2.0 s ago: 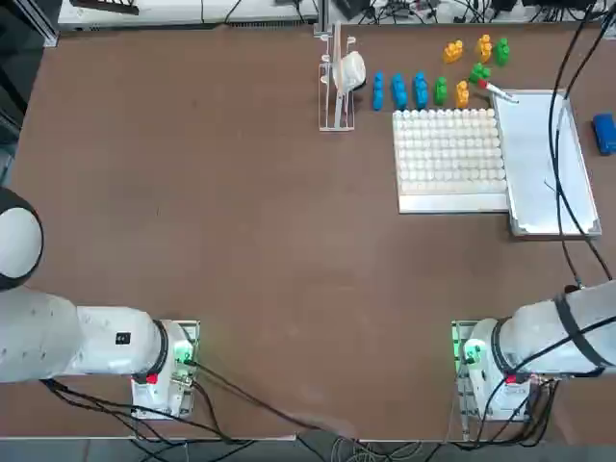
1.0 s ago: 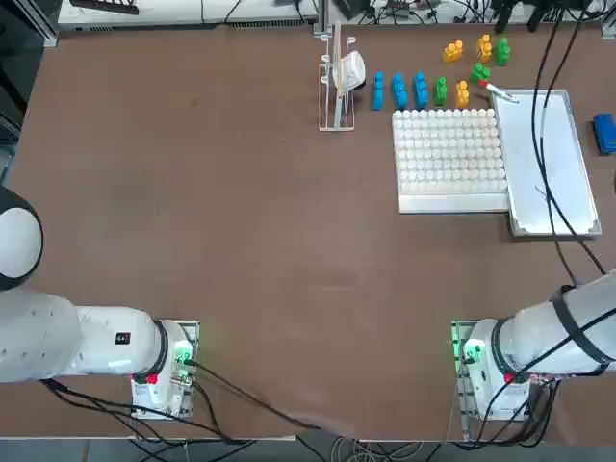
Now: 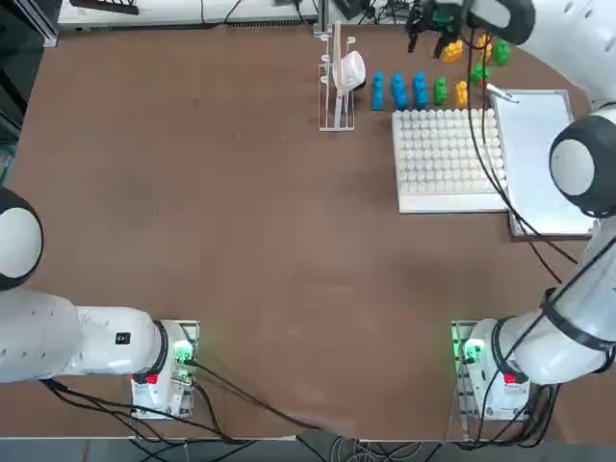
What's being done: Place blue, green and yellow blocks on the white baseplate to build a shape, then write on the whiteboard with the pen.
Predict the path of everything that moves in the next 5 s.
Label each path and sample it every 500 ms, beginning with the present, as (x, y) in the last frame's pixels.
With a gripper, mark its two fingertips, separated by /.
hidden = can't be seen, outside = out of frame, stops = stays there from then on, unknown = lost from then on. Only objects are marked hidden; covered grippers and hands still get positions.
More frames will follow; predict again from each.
blue three-stud block: (378, 91) (378, 91) (378, 91) (378, 91) (378, 91) (378, 91) (378, 91) (379, 90) (387, 76) (408, 64) (434, 60)
right gripper: (410, 50)/(437, 55) (384, 57)/(408, 63) (374, 67)/(397, 72) (372, 74)/(394, 78) (370, 80)/(391, 84) (369, 85)/(389, 88) (370, 88)/(387, 90) (373, 87)/(385, 88) (381, 71)/(393, 72) (400, 60)/(414, 59) (425, 59)/(439, 54)

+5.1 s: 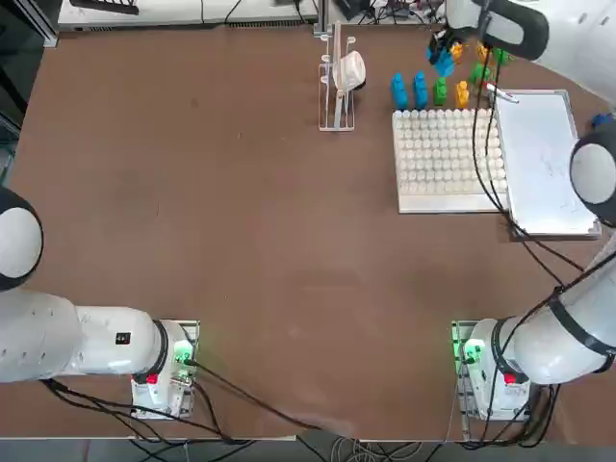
blue three-stud block: (441, 61) (446, 83) (454, 107) (461, 128) (461, 147) (461, 165) (460, 176) (454, 177) (448, 178) (450, 180) (456, 180)
right gripper: (432, 61)/(446, 54) (441, 89)/(450, 76) (452, 115)/(458, 102) (460, 136)/(464, 122) (462, 155)/(463, 140) (463, 173)/(462, 157) (461, 184)/(460, 168) (455, 185)/(454, 169) (449, 187)/(448, 170) (452, 188)/(451, 171) (458, 189)/(456, 172)

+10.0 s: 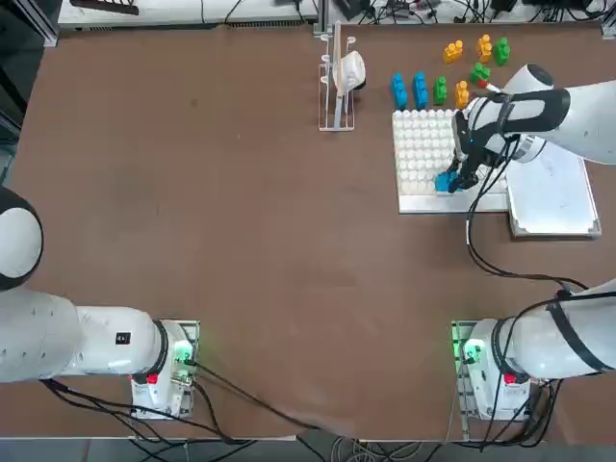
right gripper: (451, 190)/(449, 173) (451, 191)/(446, 167) (451, 188)/(447, 159) (452, 181)/(448, 152) (452, 174)/(449, 144) (459, 155)/(457, 125) (460, 155)/(458, 126) (458, 160)/(456, 131) (457, 161)/(455, 133) stops

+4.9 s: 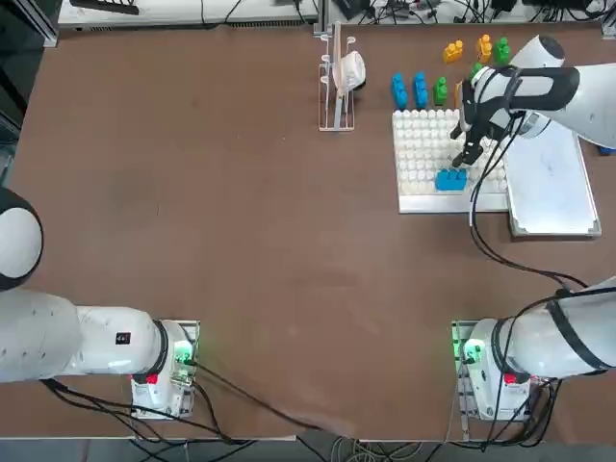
right gripper: (455, 165)/(453, 137) (454, 167)/(452, 138) (452, 169)/(450, 142) (452, 172)/(450, 146) (452, 173)/(449, 149) (452, 174)/(448, 150) (452, 173)/(448, 147) (454, 164)/(451, 135) (453, 138)/(455, 111) (452, 109)/(460, 84) (445, 85)/(457, 67)

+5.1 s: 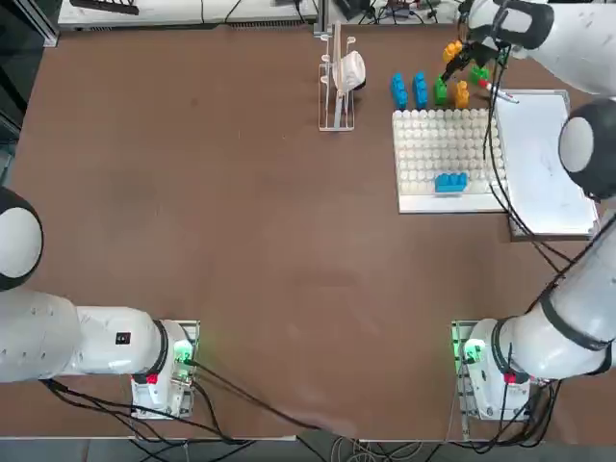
green two-stud block: (440, 91) (440, 91) (440, 91) (440, 91) (440, 91) (441, 88) (441, 98) (440, 115) (439, 133) (439, 145) (440, 158)
right gripper: (444, 79)/(456, 63) (438, 70)/(458, 66) (437, 77)/(455, 74) (435, 84)/(452, 82) (434, 91)/(449, 90) (435, 87)/(449, 85) (434, 97)/(449, 95) (433, 114)/(448, 112) (432, 131)/(447, 130) (433, 143)/(448, 143) (434, 156)/(449, 156)

